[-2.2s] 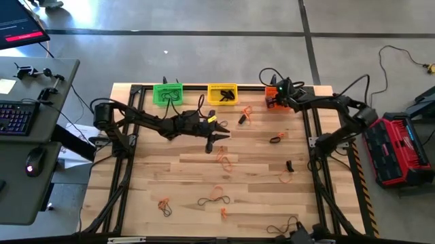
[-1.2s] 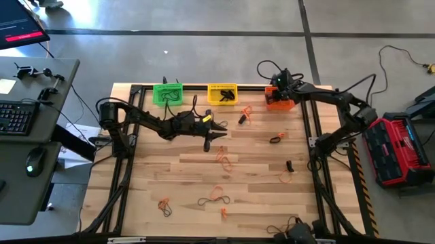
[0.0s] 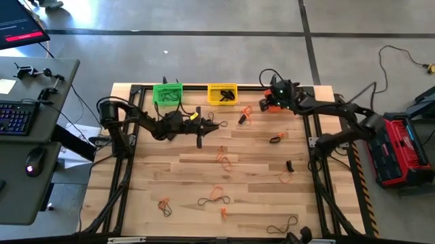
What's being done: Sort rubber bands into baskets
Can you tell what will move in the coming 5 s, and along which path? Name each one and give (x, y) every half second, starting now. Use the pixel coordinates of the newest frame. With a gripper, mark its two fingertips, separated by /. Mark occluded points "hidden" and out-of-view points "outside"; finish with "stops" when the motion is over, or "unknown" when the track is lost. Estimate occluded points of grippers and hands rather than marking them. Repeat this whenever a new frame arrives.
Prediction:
robot's right gripper: (265, 96)/(265, 96) (273, 95)/(273, 95) (271, 97)/(271, 97) (262, 94)/(262, 94) (268, 89)/(268, 89) (261, 92)/(261, 92) (254, 119)/(254, 119) (261, 142)/(261, 142) (274, 139)/(274, 139) (272, 143)/(274, 137) (273, 143)/(273, 141)

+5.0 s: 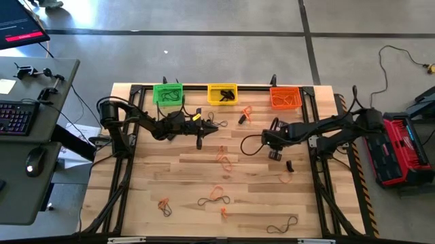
robot's left gripper: (218, 129)/(218, 130) (211, 132)/(211, 132) stops
robot's right gripper: (273, 143)/(273, 141) (244, 130)/(244, 130) (227, 100)/(227, 100) (224, 93)/(224, 93) (227, 96)/(228, 95) (228, 97)/(230, 94) (232, 103)/(233, 103) (230, 145)/(230, 145) (226, 156)/(227, 152) (227, 157)/(228, 156) (234, 148)/(234, 148)

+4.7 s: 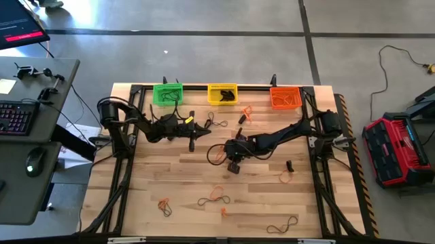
thin orange rubber band: (226, 163) hidden hidden hidden hidden hidden hidden hidden hidden hidden (283, 100)
robot's right gripper: (228, 156)/(228, 156) (241, 138)/(241, 138) (269, 105)/(269, 105) (291, 90)/(291, 90) (291, 93)/(291, 93) (289, 96)/(289, 96) (288, 96)/(292, 94) (284, 91)/(286, 90) (267, 100)/(267, 100) (252, 122)/(252, 122) (250, 124)/(254, 120)

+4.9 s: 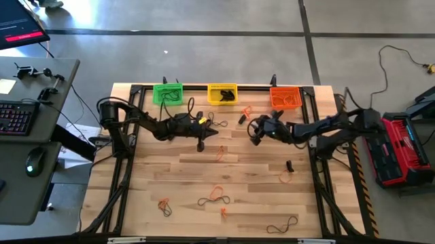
orange rubber band: (247, 116) (247, 116) (248, 116) hidden hidden hidden hidden hidden hidden (282, 101) (282, 101)
robot's left gripper: (218, 133)/(218, 133) (218, 133)/(218, 133) (218, 133)/(218, 133) (218, 133)/(218, 133) (218, 133)/(218, 133) (218, 133)/(218, 133) (218, 133)/(218, 133) (218, 133)/(218, 133) (218, 131)/(218, 131) (209, 132)/(209, 132) (185, 135)/(185, 135)
robot's right gripper: (251, 124)/(254, 121) (246, 121)/(250, 117) (248, 119)/(249, 119) (249, 114)/(249, 114) (273, 99)/(273, 99) (283, 96)/(283, 96) (281, 98)/(281, 98) (278, 98)/(284, 98) (275, 94)/(277, 94) (255, 112)/(255, 112) (252, 120)/(252, 120)

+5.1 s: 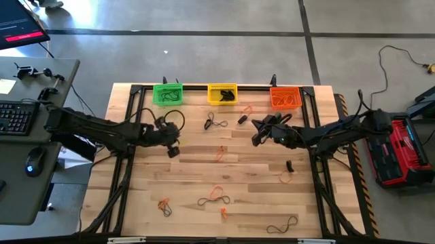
thick black rubber band: hidden hidden hidden hidden hidden (203, 113) (216, 100) (221, 97) (221, 97) (223, 96) (225, 96)
robot's left gripper: (179, 134)/(179, 135) (171, 136)/(173, 140) (170, 133)/(173, 139) (171, 133)/(172, 134) (183, 130)/(183, 130) (199, 109)/(199, 109) (213, 95)/(213, 95) (215, 96)/(215, 96) stops

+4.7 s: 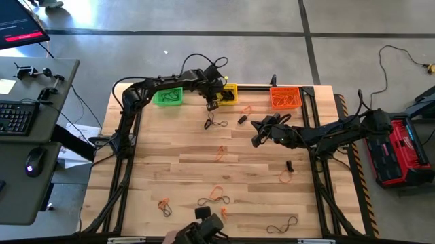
robot's left gripper: (215, 99)/(215, 99) (215, 98)/(215, 99) (216, 96)/(217, 100) (215, 94)/(216, 99) (204, 122)/(204, 127) (194, 166)/(192, 170) (191, 184)/(189, 189) (200, 190)/(198, 195) (205, 193)/(204, 198) stops
robot's right gripper: (251, 122)/(251, 122) (251, 123)/(251, 123) (251, 123)/(251, 123) (252, 123)/(252, 123) (252, 123)/(252, 123) (252, 123)/(252, 123) (251, 125)/(251, 125) (249, 132)/(249, 132) (249, 136)/(249, 136) stops

